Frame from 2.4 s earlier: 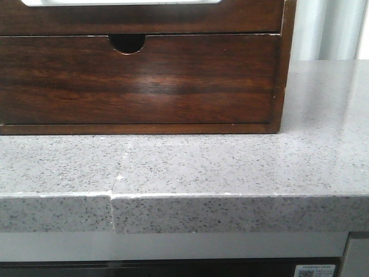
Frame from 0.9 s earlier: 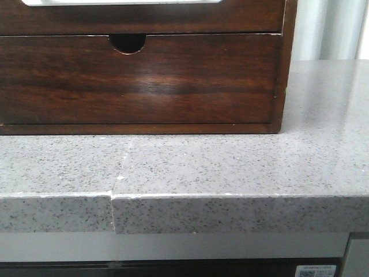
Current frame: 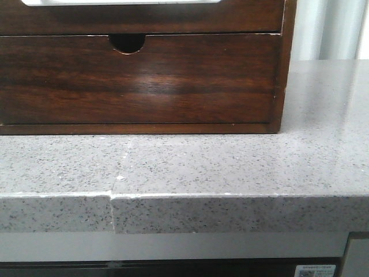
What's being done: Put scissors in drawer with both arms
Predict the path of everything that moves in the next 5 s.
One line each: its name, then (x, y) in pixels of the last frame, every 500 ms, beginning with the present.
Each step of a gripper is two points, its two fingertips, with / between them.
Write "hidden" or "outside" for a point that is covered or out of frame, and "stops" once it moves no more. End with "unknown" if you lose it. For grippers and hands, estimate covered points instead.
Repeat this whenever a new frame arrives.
dark wooden drawer with white handle: (135, 15) (135, 15) (135, 15) (135, 15) (135, 15) (135, 15) (135, 15) (136, 15) (143, 19) (150, 22) (157, 25)
left gripper: outside outside outside outside outside (39, 29)/(36, 21) (55, 15)/(51, 7) (57, 8)/(52, 1) outside outside outside

